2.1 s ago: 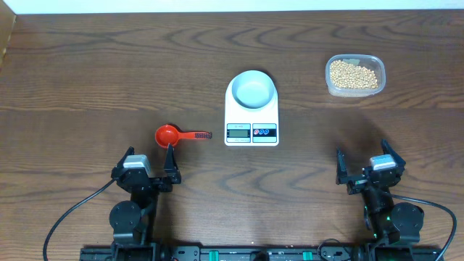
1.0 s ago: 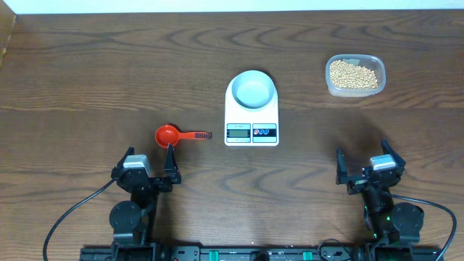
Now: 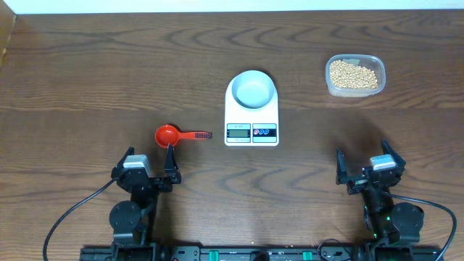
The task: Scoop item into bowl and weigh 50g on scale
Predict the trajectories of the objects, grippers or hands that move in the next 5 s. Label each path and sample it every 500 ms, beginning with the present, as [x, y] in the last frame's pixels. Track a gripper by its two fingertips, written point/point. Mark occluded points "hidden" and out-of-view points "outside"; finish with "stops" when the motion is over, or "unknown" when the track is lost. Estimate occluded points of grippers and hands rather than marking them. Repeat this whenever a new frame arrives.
robot's left gripper: [134, 149]/[169, 147] [132, 149]/[167, 145] [114, 144]/[153, 138] [97, 124]/[139, 114] [110, 125]/[147, 108] [133, 128]/[166, 112] [138, 135]/[165, 112] [138, 143]/[160, 115] [142, 147]/[163, 119] [151, 158]/[167, 133] [158, 156]/[169, 137]

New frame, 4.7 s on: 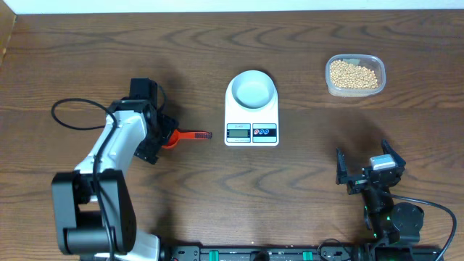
robot's left gripper: [154, 157]/[168, 132] [159, 152]/[168, 136] [155, 158]/[171, 130] [156, 154]/[168, 134] [156, 148]/[165, 133] [158, 145]/[163, 136] [159, 143]/[162, 138] stops

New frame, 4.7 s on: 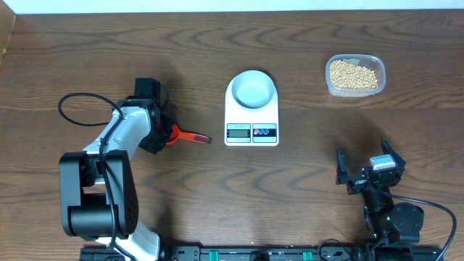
red measuring scoop: [178, 134] [174, 123] [170, 111] [167, 89] [164, 69] [163, 67] [164, 70] [166, 74] [167, 75] [168, 76] [174, 81]
robot's left gripper: [159, 143]/[162, 138] [160, 141]/[161, 140] [152, 122]/[153, 121] [148, 107]/[148, 106] [142, 77]/[143, 76] [142, 78]/[143, 77] [143, 81]/[143, 80] [145, 84]/[146, 83] [146, 86]/[147, 85] [147, 87]/[147, 86] [150, 91]/[151, 90]
robot's right gripper: [338, 149]/[380, 140] [338, 149]/[380, 140] [338, 149]/[380, 140] [338, 149]/[380, 140] [338, 149]/[380, 140] [341, 146]/[384, 138] [344, 141]/[388, 133] [337, 122]/[376, 113] [312, 109]/[337, 98] [306, 116]/[325, 102] [307, 110]/[327, 98]

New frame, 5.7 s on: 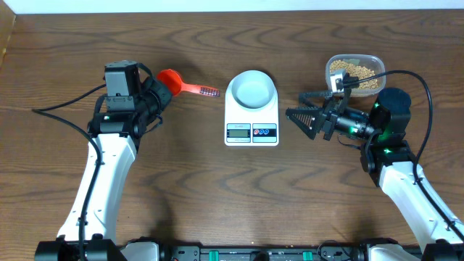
red measuring scoop: [182, 85] [208, 82] [239, 88] [249, 91] [255, 92] [258, 94] stops
robot's left gripper: [164, 91]/[165, 90] [194, 83]/[195, 82] [219, 85]/[220, 85] [232, 91]/[233, 90] [236, 91]/[237, 90] [240, 93]/[240, 92] stops
robot's right gripper: [287, 112]/[298, 97] [274, 114]/[283, 102] [263, 110]/[272, 100] [263, 106]/[270, 99] [264, 104]/[269, 100] [265, 102]/[268, 99] [266, 102]/[268, 99] stops

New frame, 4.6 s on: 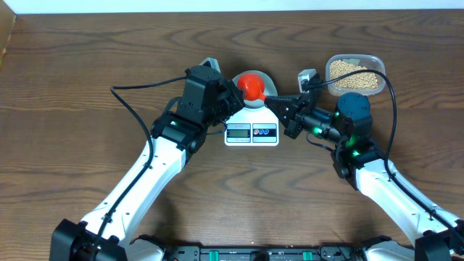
red measuring scoop: [262, 94] [261, 95] [261, 94] [261, 93] [261, 92] [259, 92] [259, 92] [264, 89] [284, 74] [301, 61] [314, 50]
robot's left gripper: [241, 92]/[242, 91] [240, 92]/[243, 90] [241, 91]/[242, 90] [241, 90]/[242, 90] [241, 90]/[242, 90] [240, 90]/[241, 90] [240, 91]/[241, 90] [239, 91]/[242, 89] [233, 93]/[244, 85] [225, 105]/[246, 95] [233, 104]/[234, 104]
robot's right gripper: [267, 100]/[267, 100] [264, 102]/[264, 102] [264, 103]/[265, 102] [264, 103]/[265, 102] [264, 100]/[268, 98] [267, 97]/[268, 96] [267, 97]/[267, 97] [267, 97]/[267, 97] [283, 83]/[283, 83] [310, 61]/[310, 61] [326, 51]/[326, 51]

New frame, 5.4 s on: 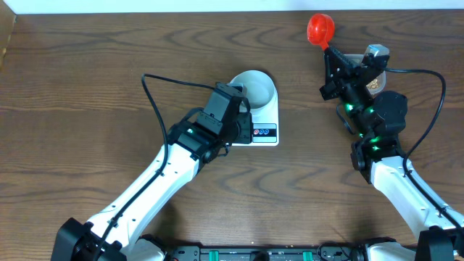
robot's left gripper: [245, 123]/[246, 123] [261, 128]/[262, 129] [258, 129]/[259, 130] [260, 126]/[261, 126] [259, 129]/[260, 129] [257, 122]/[258, 122] [256, 128]/[257, 128] stops

